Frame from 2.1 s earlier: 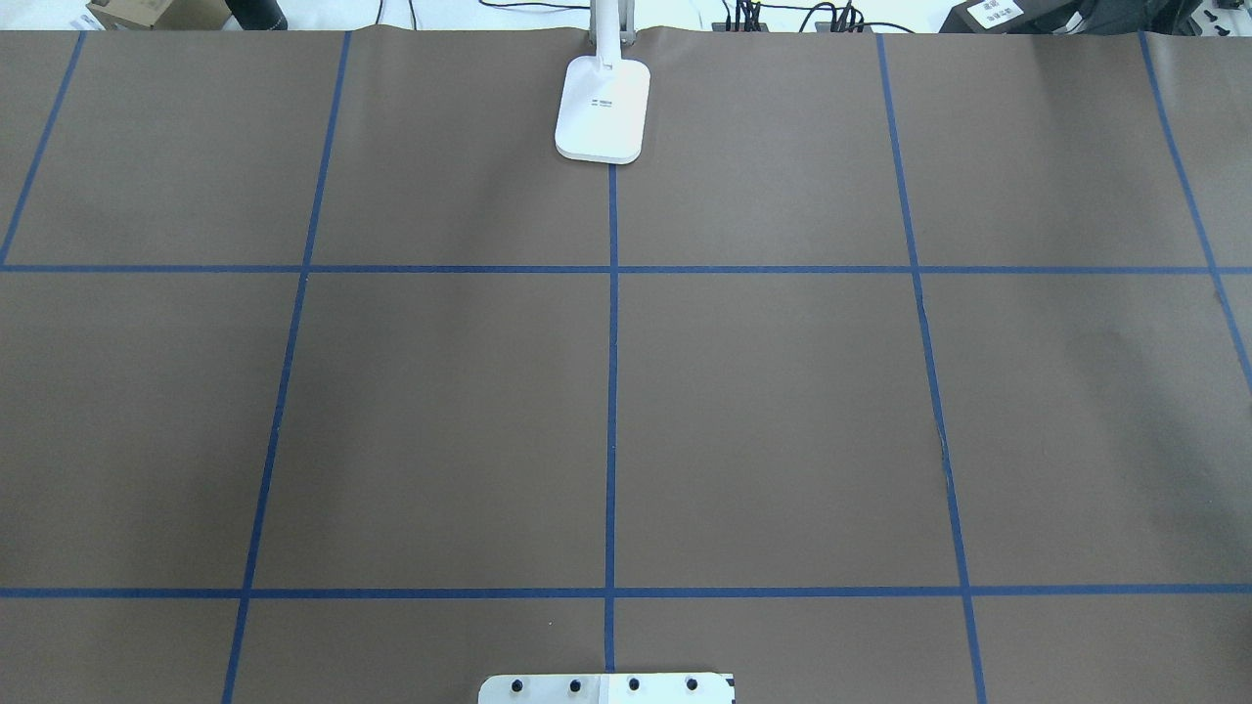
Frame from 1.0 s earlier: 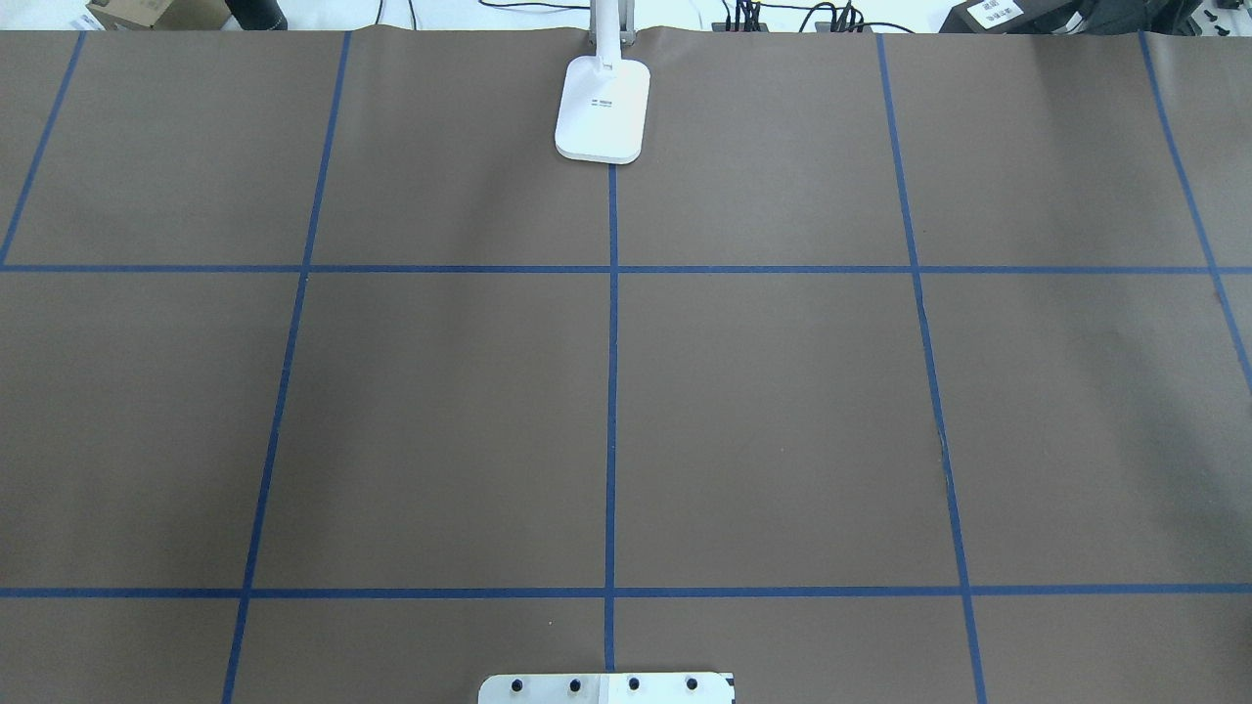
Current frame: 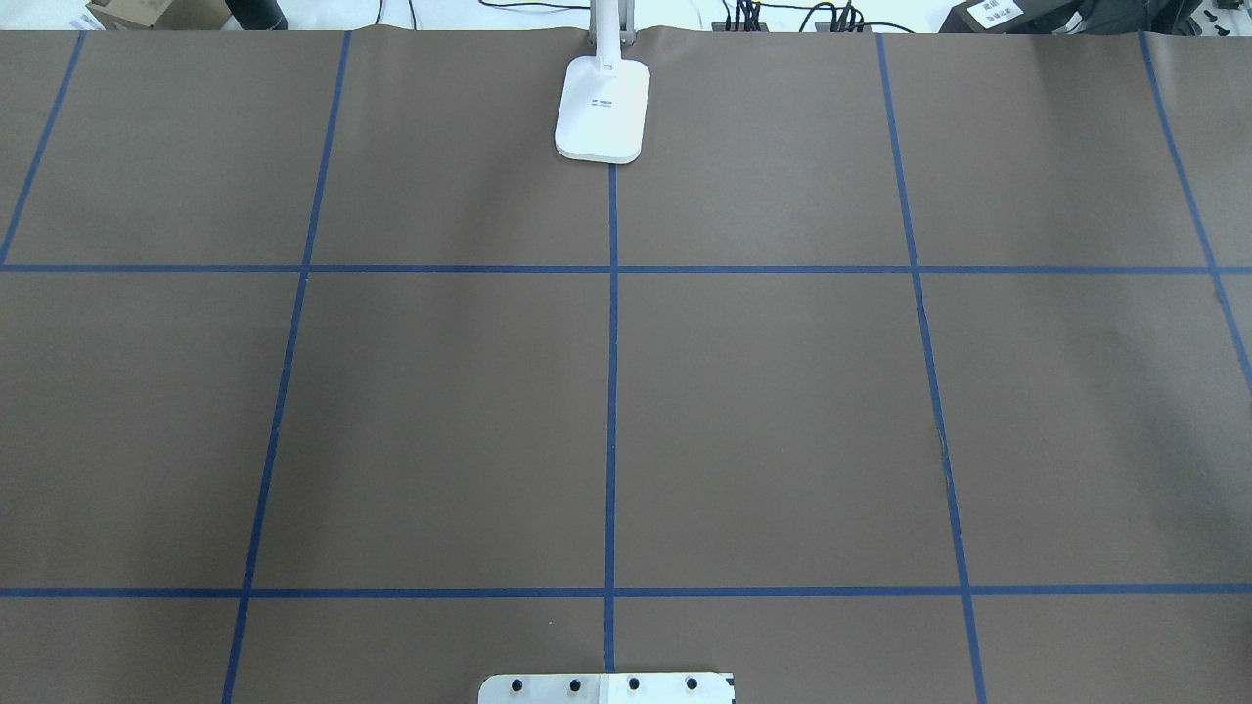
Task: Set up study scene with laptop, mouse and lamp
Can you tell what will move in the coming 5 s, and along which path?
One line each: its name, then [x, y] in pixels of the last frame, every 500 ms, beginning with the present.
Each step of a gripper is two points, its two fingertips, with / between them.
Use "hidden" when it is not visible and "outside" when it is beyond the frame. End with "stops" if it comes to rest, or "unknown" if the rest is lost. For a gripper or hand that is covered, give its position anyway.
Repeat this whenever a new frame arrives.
robot's right gripper: outside [1250, 238]/outside [1216, 243]/outside [1204, 248]/outside [1204, 251]/outside [1201, 251]/outside [1193, 249]/outside [1192, 250]/outside stops

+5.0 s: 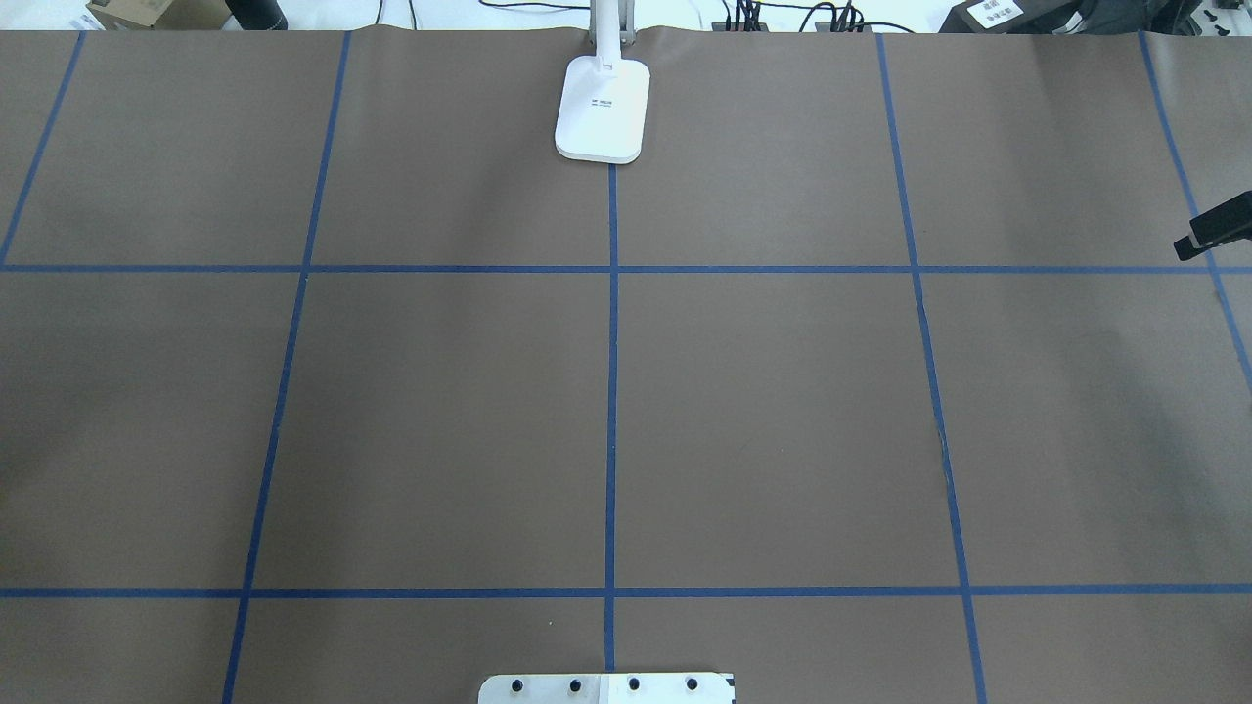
grey open laptop: hidden hidden [207, 215] [400, 221] [517, 234] [603, 245] [609, 248] [603, 249] [600, 245] stops
robot's left gripper: outside outside [46, 39]/[48, 34] [340, 79]/[342, 75] [558, 103]/[559, 99] [624, 126]/[624, 122] [632, 122]/[632, 119] [615, 129]/[615, 126] [605, 129]/[605, 125] [587, 153]/[592, 91] [465, 190]/[493, 105]

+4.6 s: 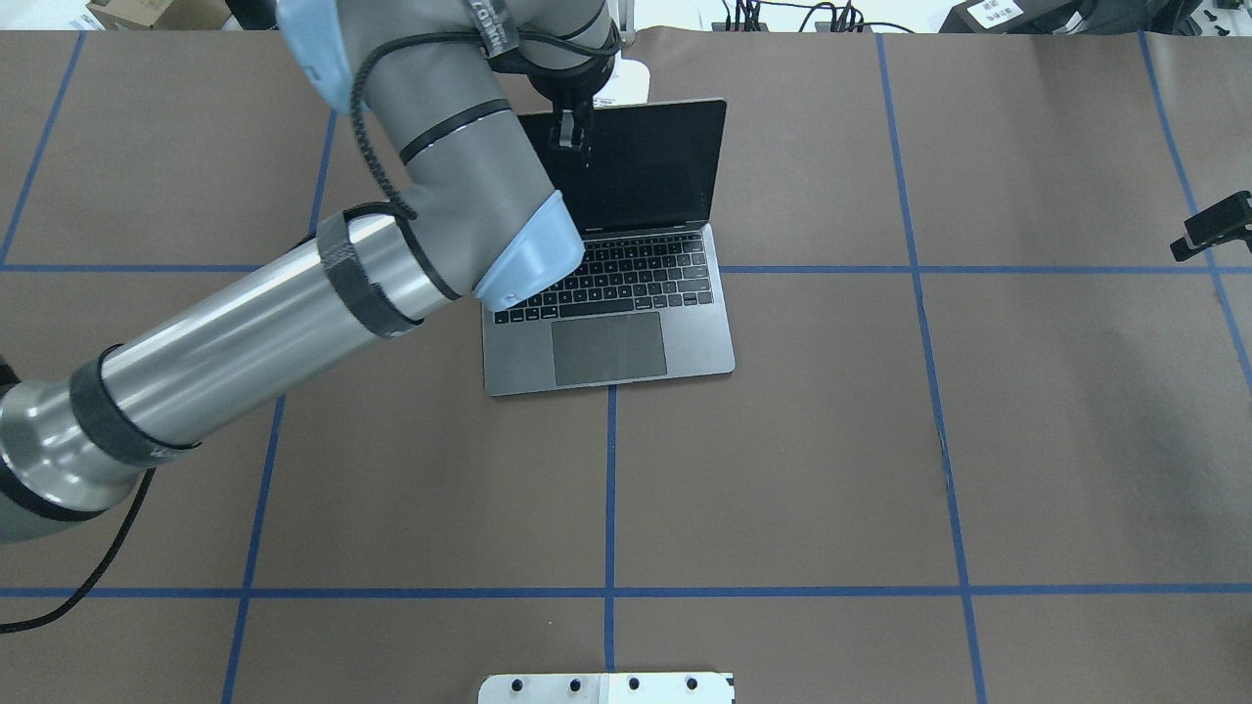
robot's left gripper: [573, 158]/[581, 84] [432, 203]/[469, 119] [278, 259]/[355, 206] [230, 248]/[315, 209] [233, 243]/[318, 205] [240, 239]/[325, 200] [244, 239]/[328, 199] [248, 239]/[331, 197] [254, 231]/[336, 188] [254, 227]/[335, 184] [251, 218]/[332, 174]
robot's right gripper: [1180, 250]/[1250, 244] [1183, 253]/outside [1224, 322]/outside outside outside outside outside outside outside outside outside

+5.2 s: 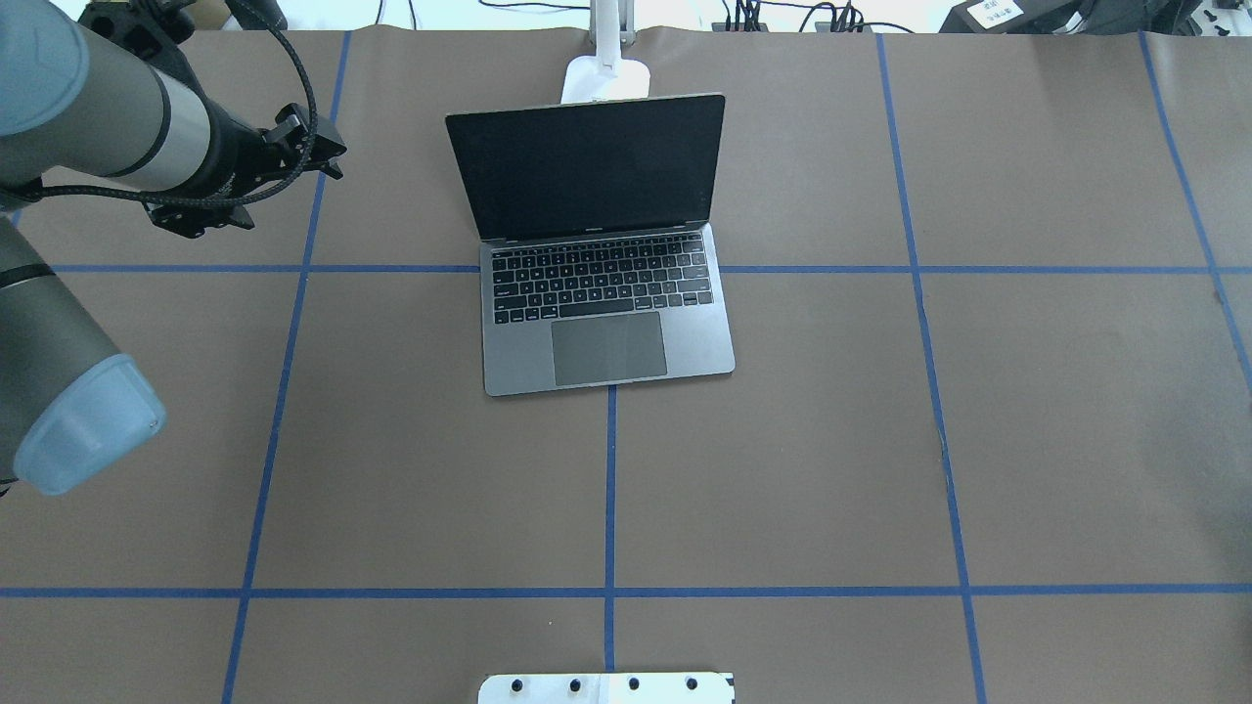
robot's left gripper: [250, 216]/[331, 171] [250, 210]/[331, 164] [249, 207]/[331, 160] [252, 204]/[333, 157] [258, 198]/[340, 149] stops

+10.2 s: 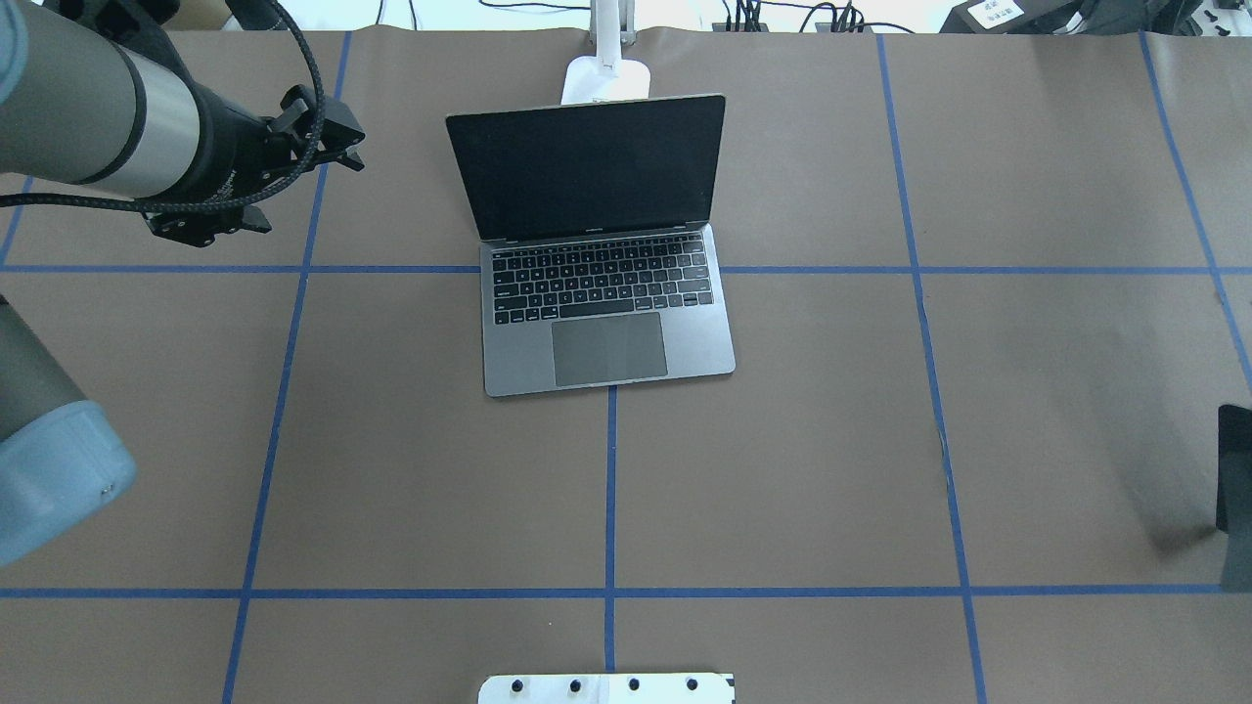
black mouse pad: [1244, 497] [1162, 380] [1057, 369] [988, 365] [920, 346] [885, 330] [868, 328] [860, 332] [852, 336] stops
robot's left gripper: [266, 216]/[351, 160] [266, 219]/[351, 164] [266, 219]/[351, 164] [265, 220]/[349, 165] [262, 220]/[347, 165] [260, 218]/[345, 162] [256, 218]/[341, 162] [253, 218]/[339, 161] [252, 216]/[338, 159] [251, 215]/[337, 158] [233, 222]/[325, 178]
robot's right gripper: outside [1170, 373]/[1170, 373] [1050, 333]/[1050, 333] [959, 331]/[960, 331] [891, 307]/[891, 307] [845, 287]/[846, 287] [824, 277]/[825, 277] [793, 254]/[828, 264] [767, 227]/[809, 243] [795, 185]/[839, 205] [926, 210]/[973, 218]

